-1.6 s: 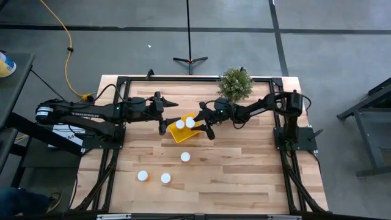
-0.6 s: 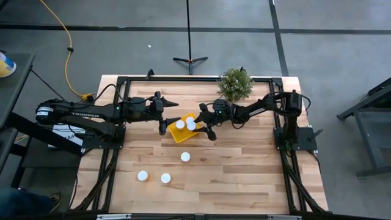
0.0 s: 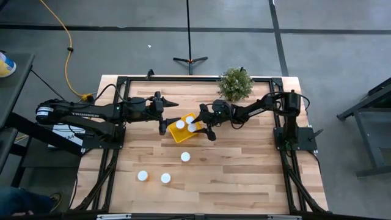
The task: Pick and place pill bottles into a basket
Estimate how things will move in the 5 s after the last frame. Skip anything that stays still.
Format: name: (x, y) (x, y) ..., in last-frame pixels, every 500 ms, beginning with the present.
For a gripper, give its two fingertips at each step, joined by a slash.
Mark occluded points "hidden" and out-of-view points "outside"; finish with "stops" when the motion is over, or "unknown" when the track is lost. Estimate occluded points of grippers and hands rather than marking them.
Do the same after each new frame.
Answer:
robot's left gripper: (178, 104)/(181, 118) (178, 104)/(181, 118) (177, 106)/(180, 120) (179, 122)/(178, 136) (183, 139)/(179, 154) (187, 148)/(183, 163) (186, 149)/(183, 165) (186, 148)/(184, 164) stops
robot's right gripper: (193, 132)/(191, 123) (193, 130)/(191, 121) (198, 131)/(196, 123) (208, 140)/(208, 131) (213, 140)/(213, 131) stops

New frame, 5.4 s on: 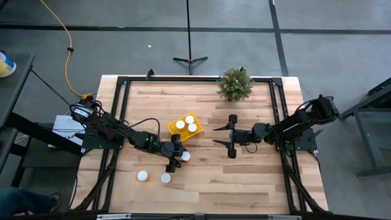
white-capped pill bottle: (186, 156) (186, 156) (187, 153) (188, 149) (187, 142) (185, 134) (184, 128) (185, 128) stops
robot's left gripper: (188, 152)/(186, 162) (188, 152)/(186, 162) (188, 151)/(187, 161) (189, 146)/(188, 156) (185, 134)/(186, 143) (182, 126)/(185, 135) (184, 123)/(188, 131) (185, 124)/(188, 132) stops

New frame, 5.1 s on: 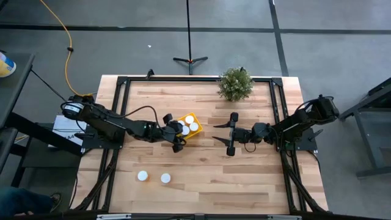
robot's left gripper: (184, 127)/(187, 135) (185, 125)/(188, 134) (185, 123)/(189, 135) (176, 139)/(176, 151) (153, 154)/(153, 166) (137, 160)/(136, 172) (146, 159)/(145, 171) (148, 165)/(145, 183) (145, 167)/(143, 182) stops

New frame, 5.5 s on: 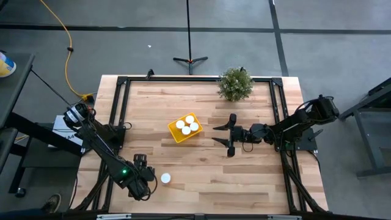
robot's left gripper: (146, 168)/(144, 183) (146, 170)/(144, 181) (145, 170)/(143, 181) (148, 160)/(147, 171) (164, 142)/(163, 152) (177, 128)/(175, 139) (179, 128)/(176, 138) (181, 132)/(178, 141) (182, 131)/(178, 143) (173, 128)/(171, 142) (162, 140)/(164, 154)

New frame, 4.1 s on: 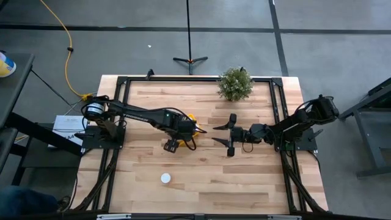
white-capped pill bottle: (166, 178) (166, 178) (166, 178) (166, 178) (166, 178) (166, 178) (166, 178) (166, 178) (166, 178) (167, 177) (170, 162)
robot's left gripper: (182, 130)/(178, 143) (167, 131)/(167, 144) (163, 142)/(165, 156) (172, 154)/(173, 167) (169, 162)/(167, 176) (166, 173)/(162, 187) (167, 169)/(162, 186) (169, 170)/(164, 186) (170, 170)/(166, 185) (171, 173)/(167, 183) (174, 157)/(172, 168)

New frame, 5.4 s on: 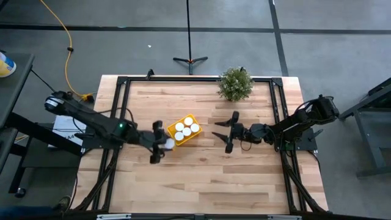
white-capped pill bottle: (169, 144) (169, 126) (170, 129) (173, 130) stops
robot's left gripper: (173, 139)/(172, 150) (170, 123)/(172, 132) (171, 124)/(173, 133) (173, 123)/(175, 133) (174, 124)/(176, 134) (173, 120)/(176, 132) (176, 123)/(176, 129) (170, 129)/(170, 131) (156, 125)/(156, 126) (155, 124)/(155, 125) (152, 123)/(152, 124)
robot's right gripper: (212, 133)/(214, 124) (212, 131)/(215, 123) (212, 131)/(214, 123) (212, 131)/(214, 123) (212, 131)/(214, 123) (212, 131)/(214, 123) (212, 131)/(215, 123) (212, 131)/(214, 123) (212, 129)/(215, 122) (210, 126)/(210, 126) (212, 108)/(212, 108)

